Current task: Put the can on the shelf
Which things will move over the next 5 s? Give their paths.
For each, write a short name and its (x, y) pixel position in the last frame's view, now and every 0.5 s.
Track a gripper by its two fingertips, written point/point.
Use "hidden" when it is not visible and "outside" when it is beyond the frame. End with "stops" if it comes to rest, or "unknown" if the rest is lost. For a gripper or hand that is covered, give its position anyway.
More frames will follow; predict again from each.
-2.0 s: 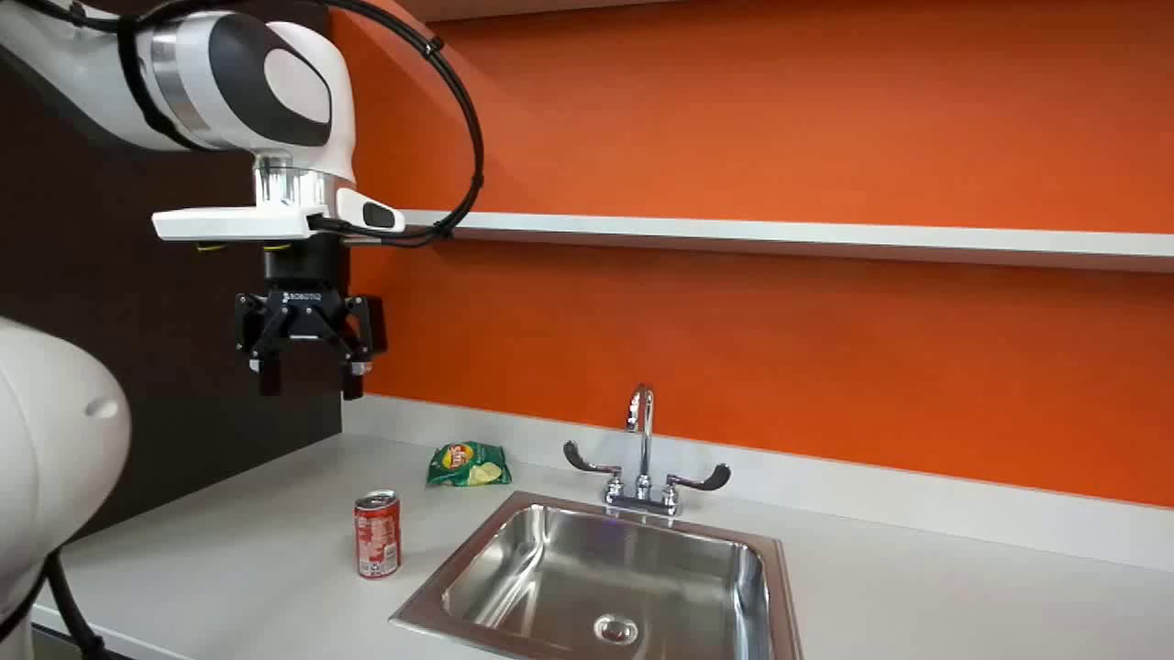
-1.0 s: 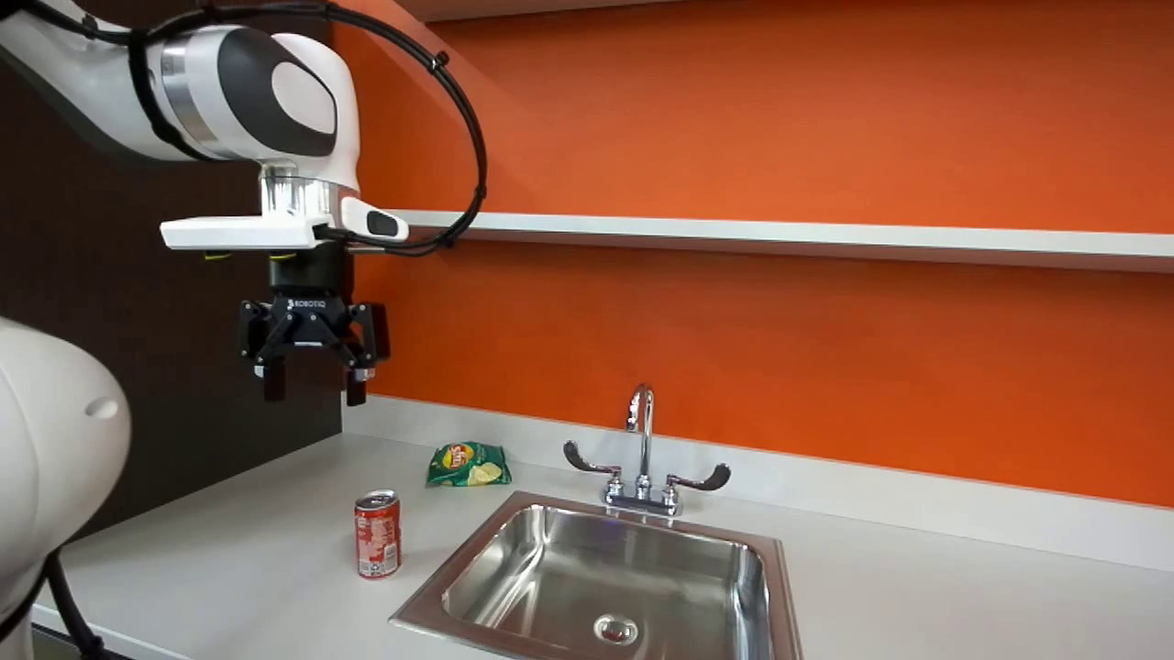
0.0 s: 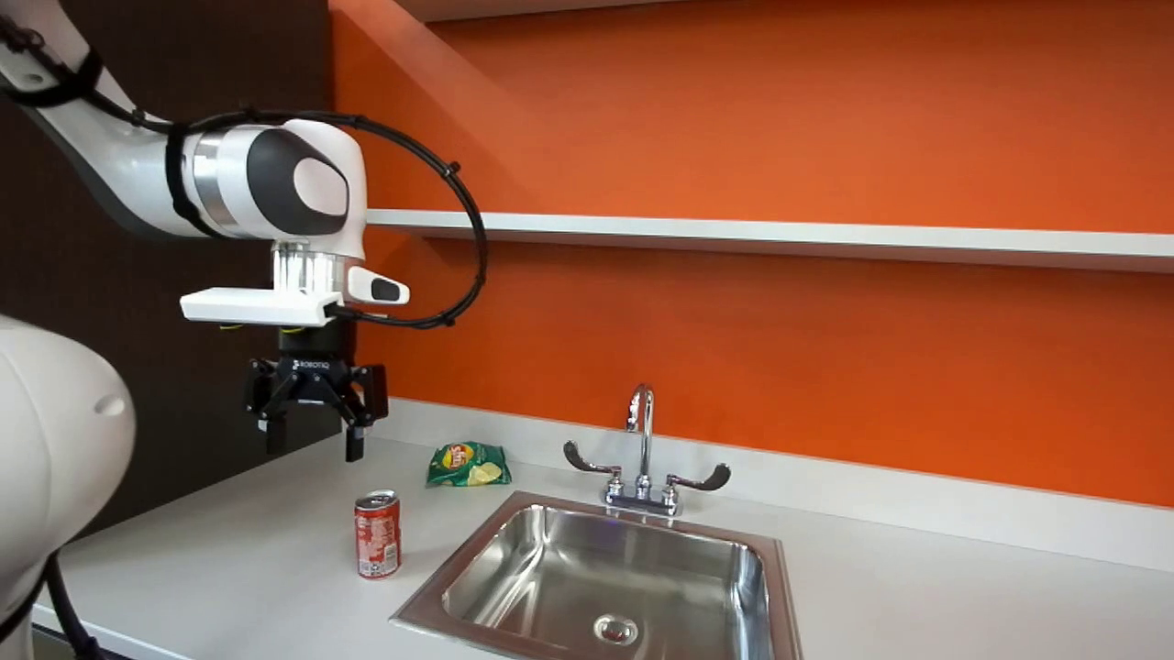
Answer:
gripper: (356, 458)/(281, 454) (355, 506)/(282, 501) (347, 554)/(273, 547) (340, 573)/(269, 562) (358, 564)/(292, 554) (374, 547)/(315, 536) (389, 534)/(336, 523) (391, 532)/(340, 521) stops

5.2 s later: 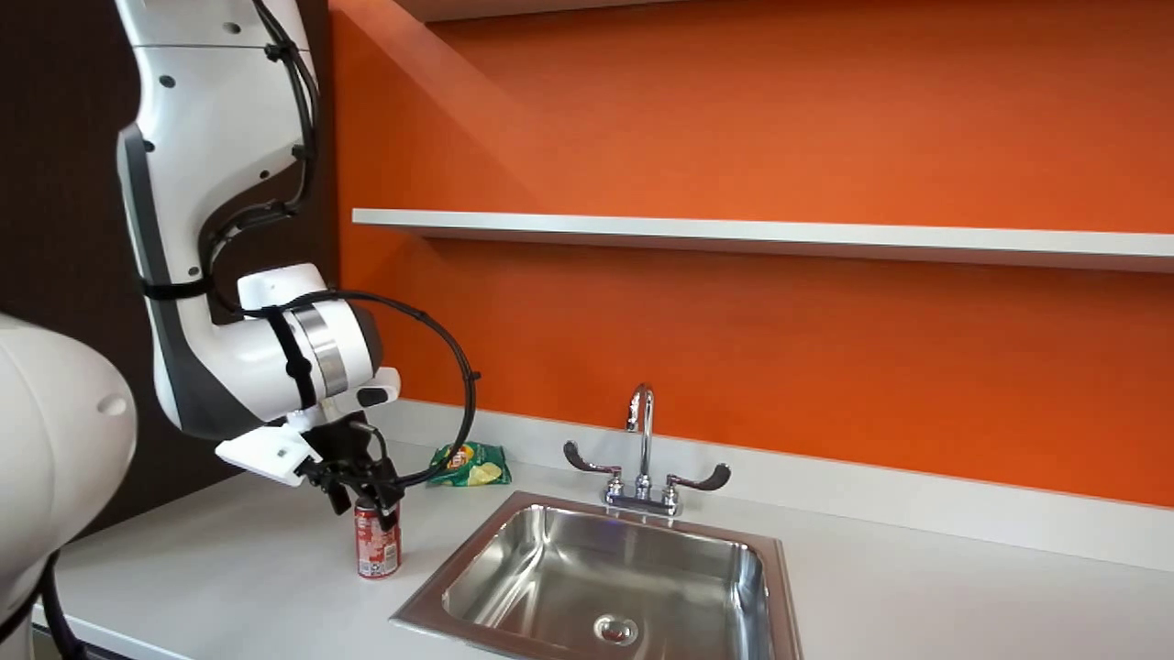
red soda can: (378, 535) (376, 533) (378, 533) (379, 529) (377, 507) (377, 472) (379, 408) (378, 335) (376, 253) (378, 179) (392, 139)
gripper: (389, 524)/(343, 512) (385, 524)/(355, 515) (386, 523)/(356, 515) (387, 518)/(357, 510) (385, 500)/(356, 491) (383, 468)/(355, 460) (391, 397)/(361, 394) (386, 321)/(354, 320) (386, 235)/(352, 238) (381, 154)/(347, 160) (402, 112)/(369, 120)

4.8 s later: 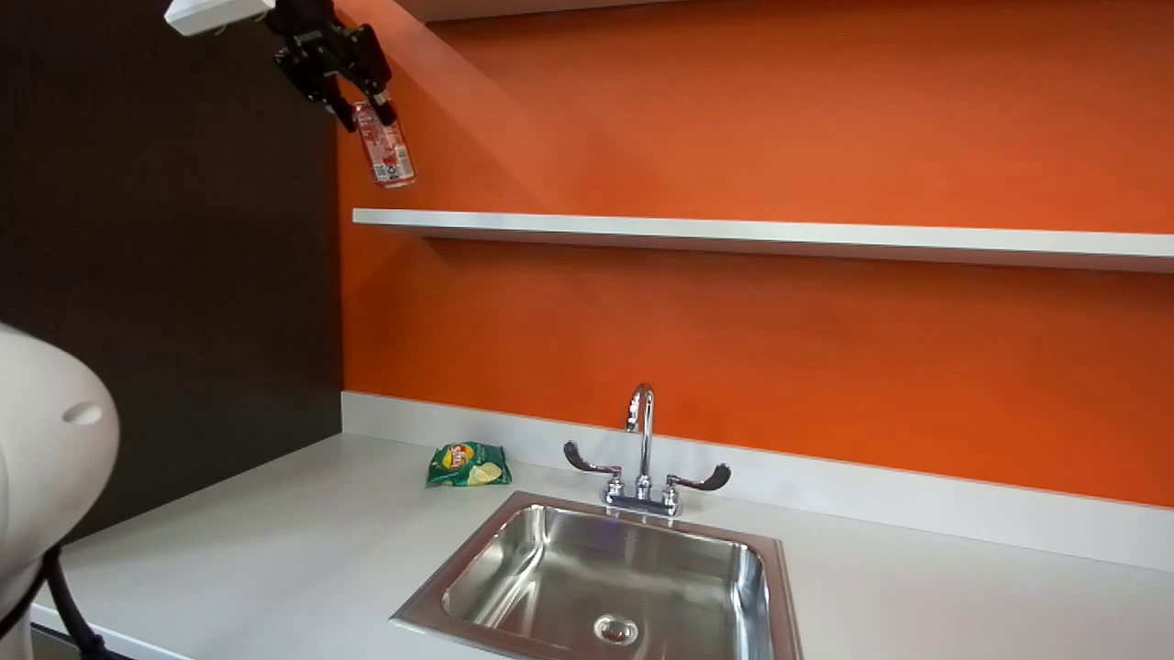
red soda can: (383, 143) (405, 135) (420, 145) (436, 160) (448, 169) (457, 174) (462, 179) (468, 184) stops
gripper: (391, 121)/(358, 129) (413, 113)/(381, 119) (429, 128)/(398, 133) (446, 143)/(418, 148) (457, 152)/(430, 157) (467, 160)/(440, 164) (474, 168)/(449, 171) (481, 169)/(452, 173) (486, 161)/(448, 166) (485, 160)/(446, 166) (474, 157)/(435, 164)

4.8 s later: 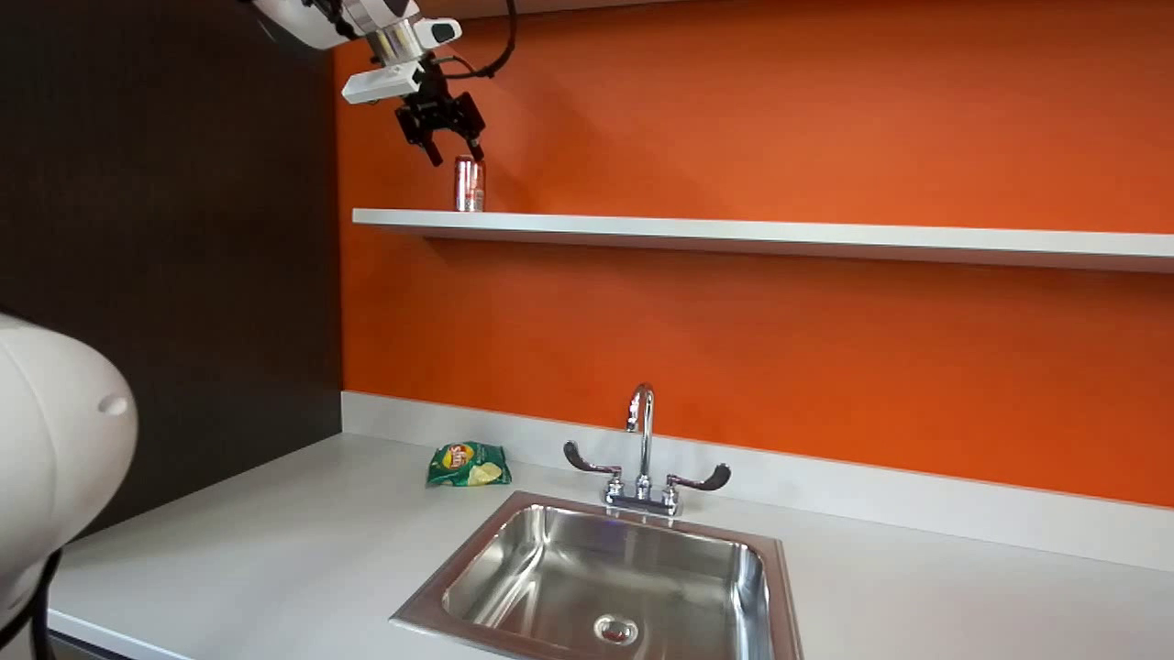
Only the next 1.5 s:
gripper: (480, 158)/(441, 164) (456, 154)/(414, 164) (405, 167)/(360, 182) (387, 233)/(339, 246)

